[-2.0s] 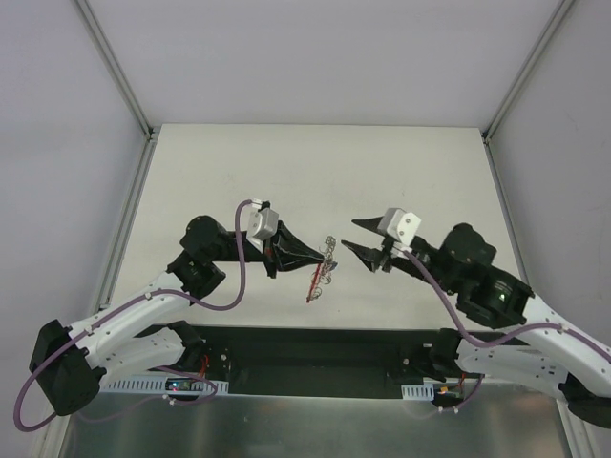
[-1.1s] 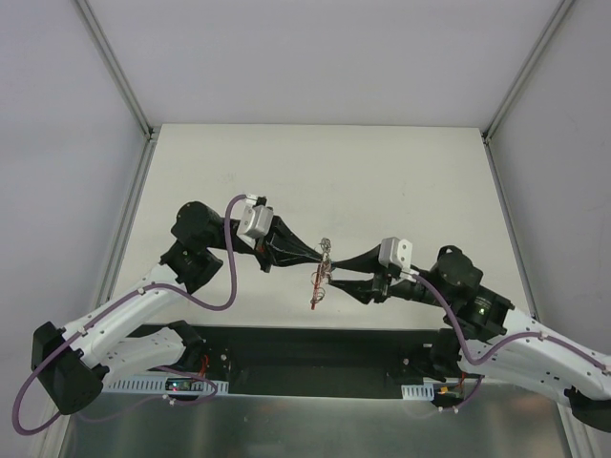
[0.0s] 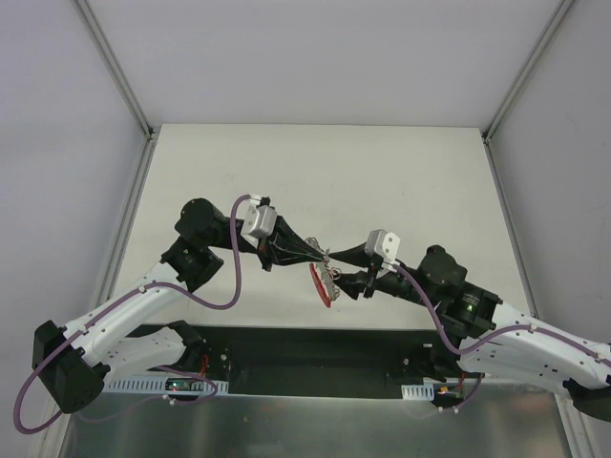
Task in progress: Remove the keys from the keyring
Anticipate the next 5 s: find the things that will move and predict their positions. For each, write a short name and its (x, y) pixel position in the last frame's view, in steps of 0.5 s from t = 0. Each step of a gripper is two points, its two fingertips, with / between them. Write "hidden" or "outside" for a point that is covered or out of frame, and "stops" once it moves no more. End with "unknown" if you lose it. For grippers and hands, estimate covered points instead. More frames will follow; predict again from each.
red-handled metal key holder with rings and keys: (322, 273) (323, 268) (326, 268) (327, 267) (329, 266) (329, 268) (330, 268) (328, 264) (333, 261) (332, 260) (327, 260)
robot's left gripper: (323, 256)/(322, 257) (321, 255)/(321, 257) (321, 254)/(321, 256) (325, 252)/(325, 254) (330, 253)/(330, 254) (330, 255)/(330, 256) (330, 252)/(329, 253) (329, 248)/(329, 250) (327, 237)/(327, 253) (328, 234)/(327, 250) (331, 237)/(331, 242)
robot's right gripper: (322, 273)/(328, 256) (327, 258)/(327, 257) (337, 254)/(337, 253) (343, 250)/(343, 249) (345, 242)/(345, 241) (337, 246)/(337, 246) (334, 243)/(334, 243) (332, 240)/(333, 240) (341, 235)/(341, 235) (335, 240)/(336, 240) (334, 238)/(334, 237)

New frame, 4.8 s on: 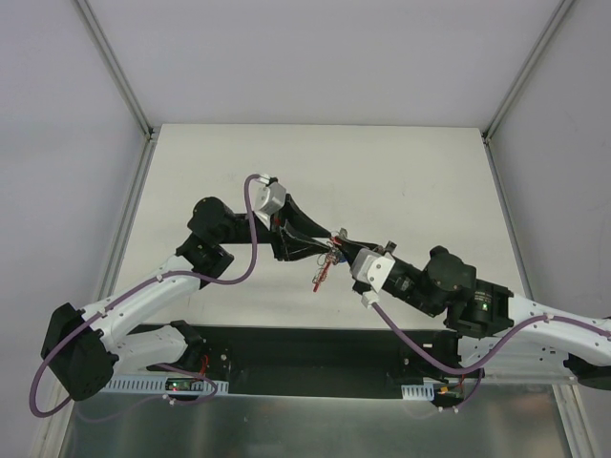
robot's left gripper: (331, 235)/(330, 247) (331, 238)/(331, 239) (326, 242)/(326, 246) (325, 244)/(323, 256) (332, 246)/(330, 257) (337, 244)/(334, 255) (335, 247)/(335, 249) (334, 244)/(334, 245) (331, 246)/(331, 247) (330, 241)/(330, 243) (325, 239)/(325, 240)

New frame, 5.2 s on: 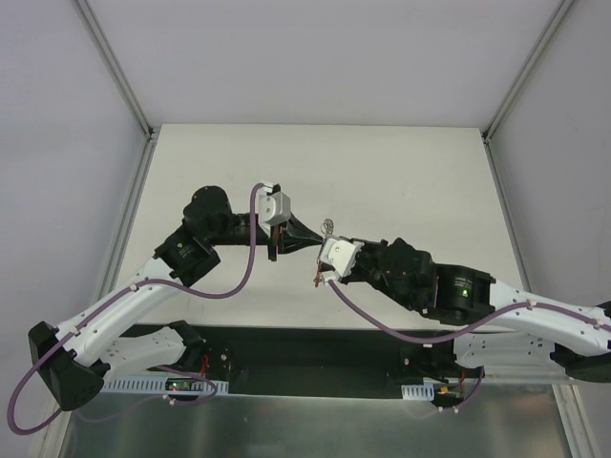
robot's right gripper: (339, 239)/(340, 238) (334, 237)/(334, 236) (331, 233)/(332, 233) (328, 234)/(328, 233) (338, 225)/(339, 225) (333, 230)/(333, 230) stops

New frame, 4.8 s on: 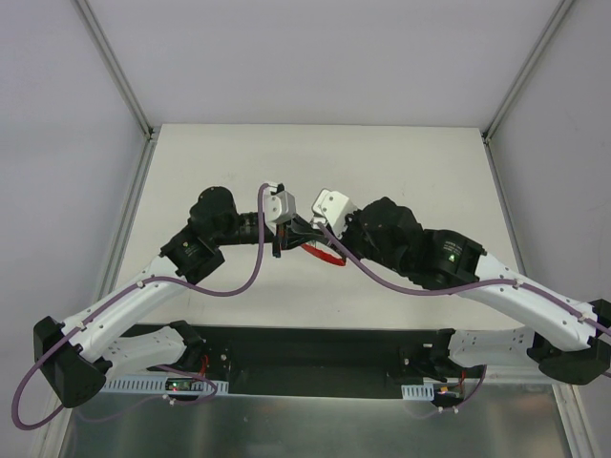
red-handled metal key holder with rings and keys: (325, 246) (325, 246) (325, 247) (326, 247) (323, 246) (323, 245) (326, 244) (334, 244) stops
robot's left gripper: (325, 233)/(325, 234) (325, 233)/(325, 234) (325, 232)/(325, 233) (324, 231)/(325, 232) (324, 230)/(324, 231) (323, 230)/(323, 232) (322, 230)/(322, 231) (321, 229)/(322, 236) (324, 218)/(327, 234) (329, 228)/(331, 240) (333, 229)/(335, 240)

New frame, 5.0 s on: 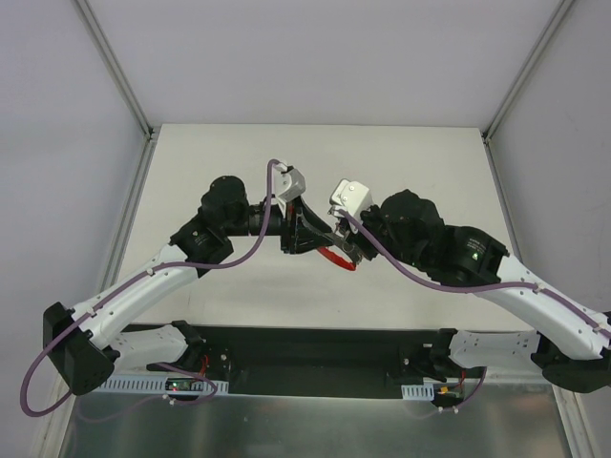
red-handled metal key holder with rings and keys: (335, 247) (336, 247) (335, 248) (331, 249) (332, 253) (333, 259) (333, 257) (331, 257) (330, 266) (329, 278) (326, 280)
robot's left gripper: (333, 229)/(335, 240) (337, 226)/(338, 235) (338, 229)/(339, 236) (338, 235)/(338, 236) (333, 237)/(333, 239) (331, 241)/(331, 242) (328, 240)/(329, 241) (327, 237)/(327, 238) (329, 246)/(329, 247) (327, 261)/(327, 263) (327, 264)/(326, 266)
robot's right gripper: (342, 228)/(342, 227) (342, 228)/(342, 227) (342, 228)/(342, 227) (342, 228)/(342, 227) (345, 231)/(345, 230) (342, 238)/(343, 237) (339, 241)/(339, 241) (337, 245)/(337, 245) (342, 251)/(347, 241) (346, 257)/(351, 243) (331, 275)/(332, 264)

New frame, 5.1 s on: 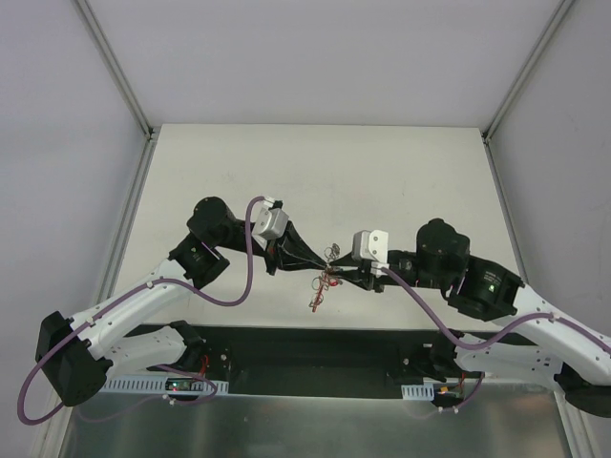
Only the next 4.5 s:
red-handled metal key holder with rings and keys: (325, 278) (329, 271) (332, 269) (330, 268) (330, 267) (329, 266) (327, 270) (327, 262) stops
robot's left gripper: (327, 264)/(326, 266) (329, 245)/(327, 260) (325, 240)/(324, 256) (328, 244)/(328, 254) (328, 244)/(328, 254) (329, 249)/(329, 257) (328, 254)/(328, 255) stops
robot's right gripper: (329, 272)/(330, 264) (333, 260)/(333, 260) (336, 257)/(336, 257) (332, 257)/(332, 257) (331, 256)/(331, 256) (330, 255)/(330, 255) (330, 256)/(333, 248) (335, 250)/(338, 243) (343, 251)/(348, 241) (335, 255)/(337, 250)

